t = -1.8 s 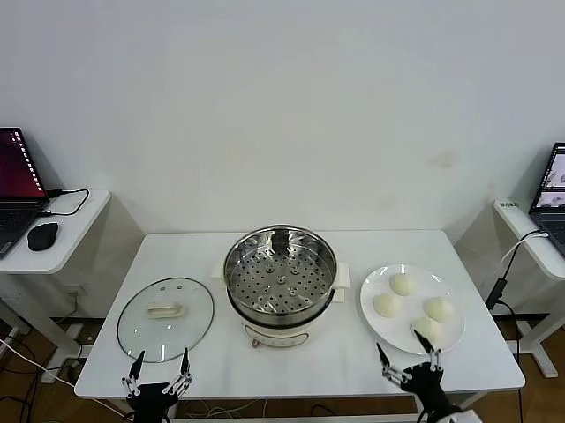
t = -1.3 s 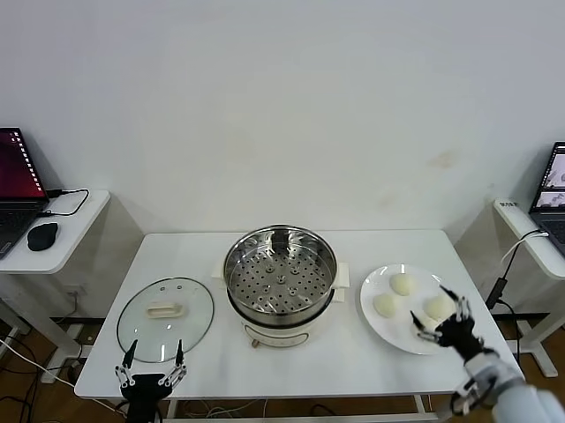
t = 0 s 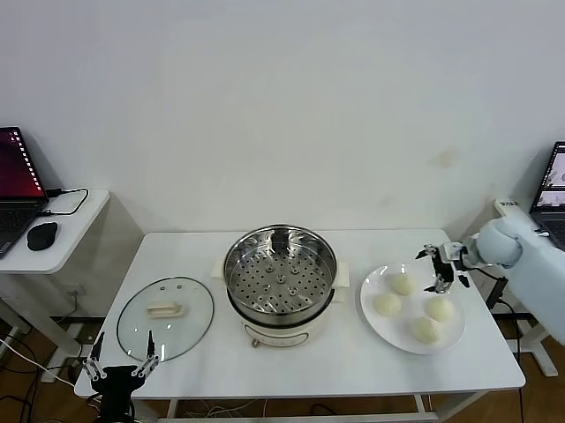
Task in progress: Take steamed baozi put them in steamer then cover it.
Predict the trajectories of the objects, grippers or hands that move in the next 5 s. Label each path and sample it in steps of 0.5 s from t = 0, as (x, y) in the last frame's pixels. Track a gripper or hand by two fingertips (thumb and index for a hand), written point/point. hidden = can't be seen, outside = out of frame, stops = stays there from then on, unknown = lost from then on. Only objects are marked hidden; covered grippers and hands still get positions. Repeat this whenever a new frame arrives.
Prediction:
white baozi: (403, 284) (403, 284) (403, 284) (399, 274) (392, 250) (384, 225) (330, 221) (292, 239) (284, 246) (281, 249) (279, 252)
robot's left gripper: (103, 333)/(149, 331) (93, 332)/(140, 330) (92, 330)/(139, 328) (91, 330)/(139, 328) (91, 325)/(139, 323) (94, 319)/(141, 316) (84, 315)/(132, 312) (77, 315)/(127, 312) (76, 316)/(125, 312) (75, 315)/(125, 311) (78, 307)/(128, 304)
robot's right gripper: (416, 264)/(422, 293) (407, 270)/(415, 297) (405, 271)/(413, 297) (405, 275)/(411, 295) (406, 258)/(412, 279) (382, 208)/(391, 232) (313, 212)/(328, 233) (281, 235)/(300, 251) (270, 244)/(291, 255) (268, 236)/(296, 251) (332, 216)/(352, 244)

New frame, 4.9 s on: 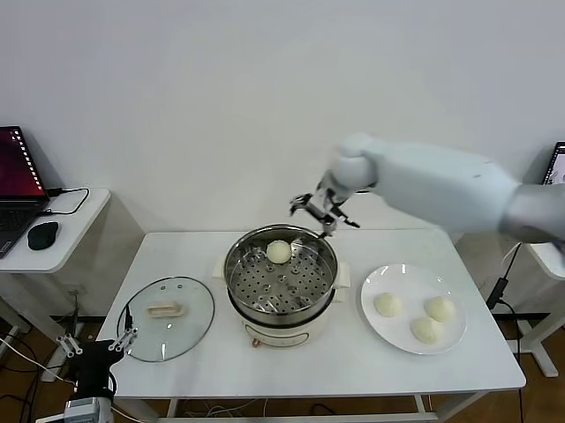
white baozi: (387, 305) (387, 305) (387, 305) (387, 305) (387, 304) (388, 289) (374, 246) (310, 237) (268, 260) (257, 268) (255, 273)
robot's right gripper: (313, 214)/(335, 240) (391, 246)/(405, 278) (402, 277)/(412, 308) (391, 288)/(400, 317) (389, 295)/(395, 316) (398, 278)/(402, 296) (371, 222)/(375, 243) (301, 229)/(304, 251) (265, 252)/(266, 273) (258, 257)/(258, 283) (301, 230)/(306, 262)

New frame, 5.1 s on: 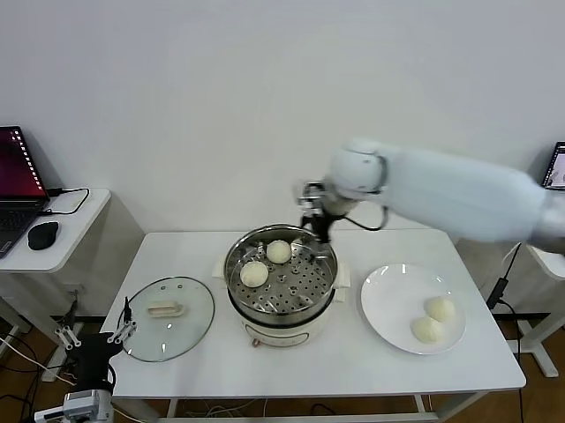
white baozi: (426, 330) (426, 330) (426, 330) (426, 329) (425, 328) (417, 305) (397, 251) (324, 250) (282, 281) (277, 295) (277, 297)
human hand: outside outside outside outside outside outside (31, 224)/(54, 224) (22, 224)/(43, 222) stops
robot's left gripper: (75, 301)/(125, 297) (84, 303)/(133, 300) (85, 308)/(134, 305) (81, 311)/(130, 308) (81, 312)/(130, 308) (81, 308)/(131, 305) (80, 304)/(130, 301) (73, 304)/(123, 300) (65, 307)/(116, 302) (65, 310)/(116, 304) (65, 305)/(116, 300)
robot's right gripper: (321, 231)/(328, 264) (410, 263)/(422, 297) (433, 303)/(446, 336) (431, 315)/(444, 346) (425, 320)/(433, 343) (426, 303)/(433, 323) (401, 236)/(407, 257) (313, 237)/(324, 258) (271, 277)/(290, 291) (270, 293)/(292, 303) (276, 265)/(306, 282)

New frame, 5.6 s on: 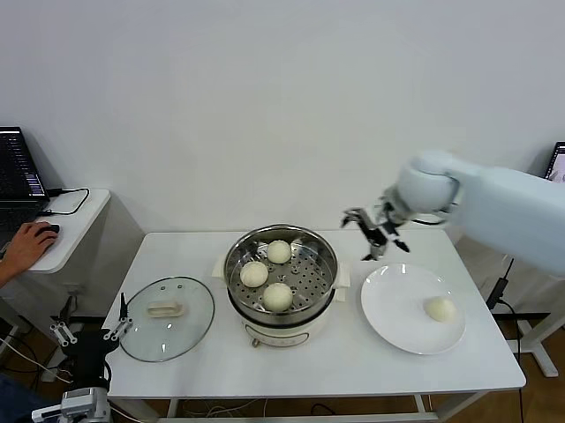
white baozi: (439, 308) (439, 308) (439, 308) (439, 308) (437, 303) (428, 280) (385, 245) (326, 244) (305, 266) (306, 273) (306, 273)
robot's right gripper: (353, 230)/(369, 262) (417, 263)/(427, 295) (448, 288)/(456, 319) (444, 293)/(450, 323) (438, 297)/(442, 318) (438, 275)/(441, 295) (384, 225)/(385, 248) (323, 235)/(323, 258) (308, 258)/(309, 280) (310, 254)/(310, 284) (314, 233)/(310, 266)

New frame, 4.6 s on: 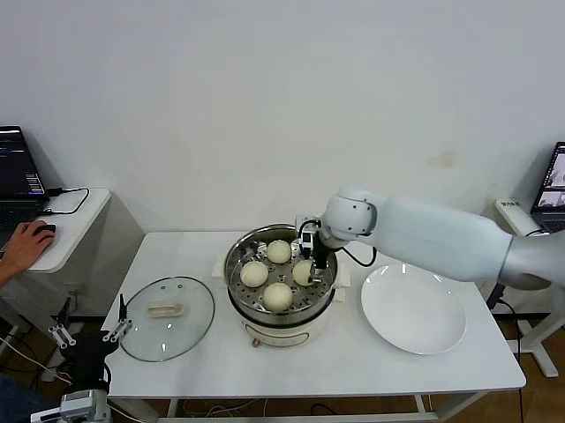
glass lid with cream handle: (165, 319) (165, 319) (165, 319) (165, 319) (165, 319) (165, 319) (165, 319) (165, 319) (164, 319) (163, 318) (139, 304)
robot's left gripper: (68, 298)/(120, 294) (74, 299)/(124, 295) (87, 298)/(136, 294) (96, 296)/(143, 300) (143, 311)/(160, 330) (158, 308)/(164, 328) (159, 292)/(162, 312) (160, 282)/(163, 303) (162, 284)/(165, 299) (163, 291)/(163, 293) (145, 281)/(146, 283)
robot's right gripper: (311, 250)/(311, 282) (317, 228)/(310, 261) (336, 214)/(314, 243) (402, 258)/(368, 271) (455, 299)/(417, 304) (475, 320)/(434, 321) (482, 333)/(440, 333) (481, 338)/(439, 339) (477, 339)/(436, 340) (472, 340)/(432, 342) (465, 337)/(425, 339)

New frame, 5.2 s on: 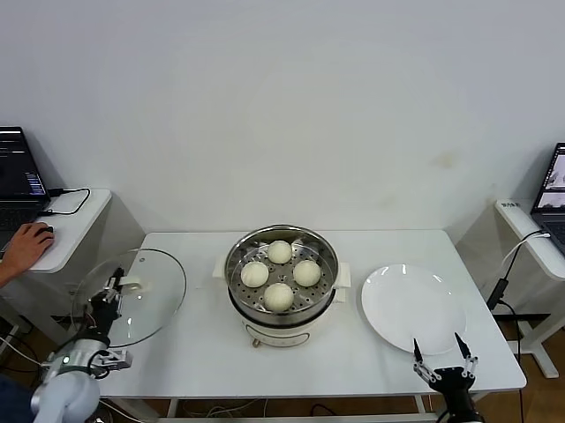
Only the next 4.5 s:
glass lid with cream handle: (129, 298) (157, 275) (210, 261) (243, 261) (270, 264) (281, 266) stops
robot's left gripper: (129, 272)/(130, 274) (135, 241)/(136, 243) (202, 228)/(203, 230) (246, 223)/(246, 226) (275, 227)/(275, 229) (282, 234)/(282, 236) (286, 237)/(286, 240) (284, 230)/(286, 245) (262, 238)/(275, 265) (192, 276)/(231, 292)
robot's right gripper: (461, 336)/(422, 339) (450, 334)/(411, 338) (438, 334)/(401, 338) (432, 336)/(395, 341) (432, 338)/(395, 343) (430, 339)/(393, 344) stops

